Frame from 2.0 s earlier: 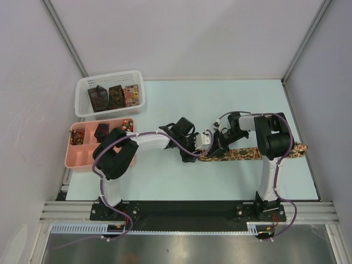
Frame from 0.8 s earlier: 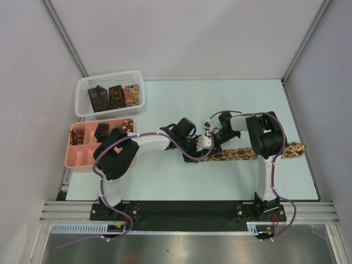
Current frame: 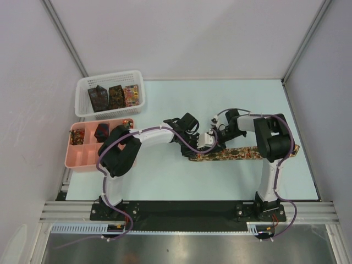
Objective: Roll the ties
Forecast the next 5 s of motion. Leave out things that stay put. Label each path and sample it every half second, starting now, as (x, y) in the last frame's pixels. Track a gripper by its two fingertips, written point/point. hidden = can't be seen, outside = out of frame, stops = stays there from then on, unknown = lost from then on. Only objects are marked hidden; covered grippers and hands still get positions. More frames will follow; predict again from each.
robot's left gripper: (194, 154)/(194, 158) (195, 154)/(195, 158) (195, 154)/(195, 158) (195, 154)/(195, 158) (194, 155)/(194, 158) (191, 151)/(193, 163) (192, 149)/(195, 160) (199, 154)/(200, 159) (200, 153)/(201, 158) (200, 153)/(201, 158) (198, 150)/(200, 162)
robot's right gripper: (203, 153)/(204, 154) (196, 155)/(199, 157) (198, 150)/(201, 153) (196, 152)/(199, 155) (195, 153)/(198, 155) (198, 155)/(198, 155) (200, 157)/(200, 157) (200, 156)/(200, 156) (205, 149)/(208, 152) (200, 153)/(202, 155) (205, 156)/(205, 156)

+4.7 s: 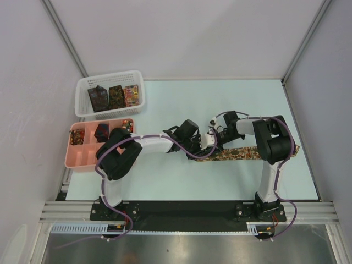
orange patterned tie: (247, 153) (248, 153) (249, 153) (247, 153) (240, 152) (239, 152) (239, 152) (239, 152) (239, 152) (239, 152) (236, 152)
robot's left gripper: (200, 153)/(201, 158) (196, 149)/(199, 162) (200, 147)/(203, 161) (203, 154)/(203, 158) (193, 154)/(193, 157) (191, 154)/(192, 158) (191, 154)/(192, 158) (186, 147)/(189, 159) (193, 143)/(196, 157) (198, 153)/(198, 156) (193, 153)/(193, 157)
robot's right gripper: (201, 154)/(201, 155) (207, 156)/(207, 156) (209, 156)/(209, 156) (206, 157)/(206, 157) (197, 152)/(200, 154) (196, 151)/(198, 153) (193, 153)/(194, 155) (200, 155)/(200, 155) (203, 155)/(203, 155) (202, 155)/(202, 155) (202, 148)/(205, 152)

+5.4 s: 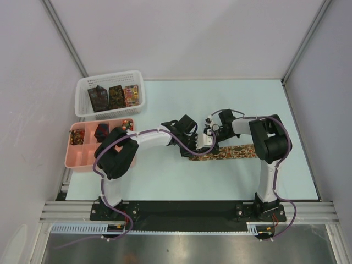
robot's left gripper: (192, 153)/(193, 157) (189, 148)/(191, 160) (202, 150)/(203, 156) (201, 151)/(201, 155) (199, 149)/(200, 159) (200, 148)/(201, 160) (201, 152)/(201, 155) (198, 152)/(198, 155) (198, 152)/(198, 156) (198, 152)/(198, 156) (196, 148)/(197, 162)
robot's right gripper: (197, 152)/(198, 153) (205, 154)/(205, 154) (204, 154)/(204, 154) (206, 149)/(209, 152) (205, 153)/(205, 153) (210, 155)/(210, 155) (207, 154)/(208, 154) (204, 151)/(208, 154) (204, 146)/(207, 150) (203, 153)/(204, 153) (212, 155)/(212, 155)

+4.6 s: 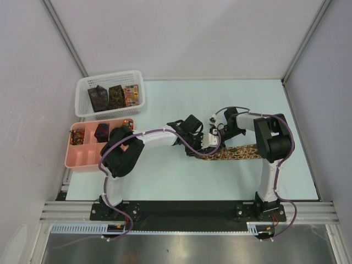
orange patterned tie: (238, 152) (240, 152) (239, 152) (234, 150) (232, 149) (229, 151) (227, 151) stops
robot's left gripper: (198, 151)/(198, 156) (196, 147)/(198, 161) (204, 146)/(205, 162) (202, 151)/(202, 157) (199, 150)/(199, 156) (197, 149)/(197, 154) (192, 151)/(193, 157) (192, 152)/(192, 157) (191, 151)/(192, 157) (186, 145)/(189, 157) (194, 145)/(196, 157)
robot's right gripper: (204, 153)/(204, 153) (213, 156)/(213, 156) (210, 155)/(210, 155) (205, 155)/(206, 155) (216, 147)/(219, 149) (216, 150)/(218, 151) (204, 147)/(206, 149) (194, 151)/(197, 155) (194, 152)/(194, 152) (200, 154)/(200, 154) (200, 154)/(200, 154)

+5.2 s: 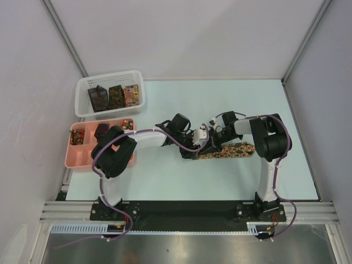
robot's left gripper: (195, 149)/(196, 158) (194, 151)/(195, 155) (194, 151)/(195, 156) (192, 145)/(195, 158) (199, 147)/(201, 158) (197, 150)/(198, 154) (197, 150)/(198, 155) (198, 146)/(200, 159) (203, 146)/(205, 158) (197, 148)/(198, 158) (194, 143)/(195, 159)
robot's right gripper: (200, 154)/(200, 154) (202, 147)/(205, 150) (199, 150)/(199, 150) (208, 152)/(208, 152) (207, 152)/(207, 152) (205, 150)/(207, 152) (203, 148)/(205, 150) (213, 152)/(213, 152) (211, 154)/(211, 154) (206, 155)/(206, 155) (205, 153)/(205, 153)

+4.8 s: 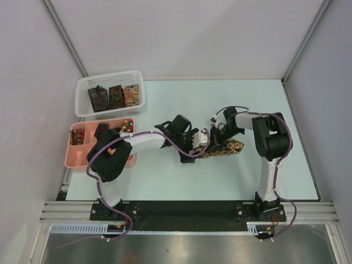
orange patterned tie: (219, 149) (219, 149) (219, 149) (218, 150) (216, 151) (212, 150) (210, 150) (212, 151) stops
robot's left gripper: (193, 146)/(194, 162) (200, 143)/(200, 159) (201, 150)/(201, 153) (199, 149)/(199, 153) (196, 150)/(196, 153) (191, 151)/(192, 155) (191, 150)/(192, 154) (188, 145)/(191, 156) (195, 145)/(198, 155) (198, 149)/(199, 154) (198, 148)/(199, 153)
robot's right gripper: (205, 153)/(205, 153) (205, 153)/(205, 153) (207, 150)/(207, 151) (216, 149)/(217, 149) (215, 153)/(215, 153) (209, 146)/(213, 149) (196, 148)/(198, 150) (201, 151)/(201, 151) (203, 152)/(203, 152) (205, 149)/(207, 151) (204, 147)/(208, 149)

